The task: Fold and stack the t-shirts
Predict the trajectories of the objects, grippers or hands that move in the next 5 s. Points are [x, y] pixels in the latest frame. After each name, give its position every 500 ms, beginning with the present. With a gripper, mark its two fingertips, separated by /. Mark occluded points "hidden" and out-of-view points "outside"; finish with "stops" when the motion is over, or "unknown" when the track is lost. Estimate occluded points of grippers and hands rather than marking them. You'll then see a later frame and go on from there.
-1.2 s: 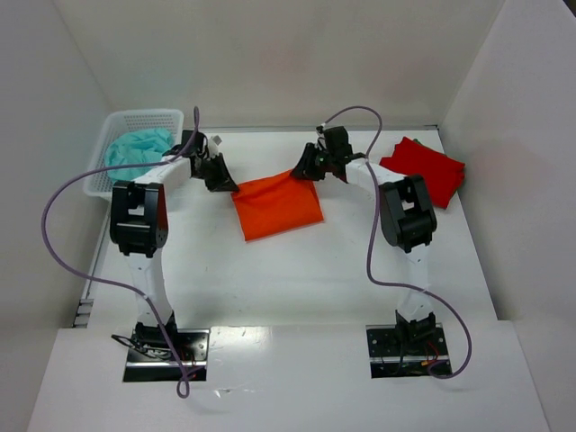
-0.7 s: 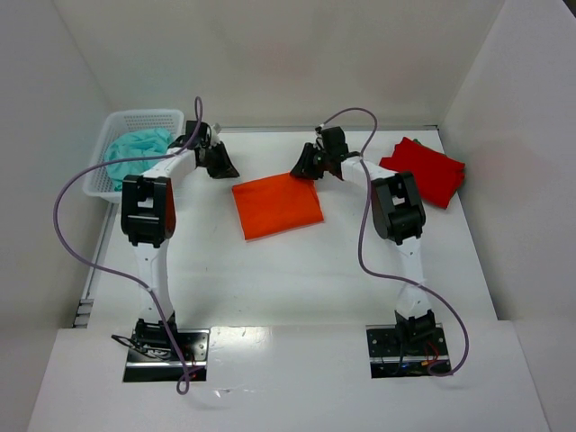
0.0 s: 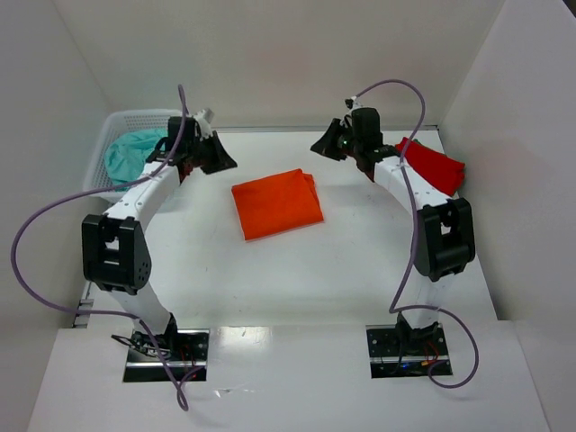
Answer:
orange t-shirt: [277, 205] [278, 203] [277, 200] [277, 199] [276, 199] [276, 199] [276, 198] [288, 190] [346, 157] [391, 148] [415, 144]
robot's left gripper: [236, 166]/[236, 166] [245, 197]/[245, 197] [243, 187]/[244, 187] [232, 167]/[246, 161] [227, 179]/[242, 174] [226, 185]/[241, 179] stops
robot's right gripper: [311, 149]/[311, 149] [296, 189]/[296, 189] [294, 192]/[294, 192] [300, 160]/[315, 164] [305, 196]/[328, 202] [301, 195]/[323, 200] [297, 192]/[312, 195] [306, 190]/[306, 190] [373, 139]/[373, 139] [412, 134]/[412, 134] [448, 137]/[448, 137]

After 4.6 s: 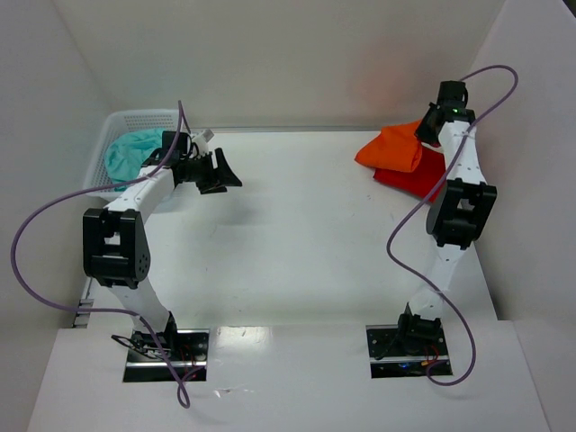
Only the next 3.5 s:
orange t-shirt: [393, 149] [421, 143] [422, 157] [422, 162] stops
robot's left gripper: [227, 189]/[241, 184] [228, 189]/[242, 183] [228, 189]/[242, 183] [229, 190]/[243, 185] [229, 188]/[242, 183] [224, 185]/[238, 180] [223, 181]/[238, 176] [192, 163]/[218, 162]
robot's right gripper: [420, 139]/[420, 139] [450, 135]/[450, 135] [453, 161]/[453, 161] [449, 155]/[471, 167] [424, 147]/[451, 159] [434, 185]/[439, 188] [430, 149]/[457, 165] [422, 147]/[448, 167]

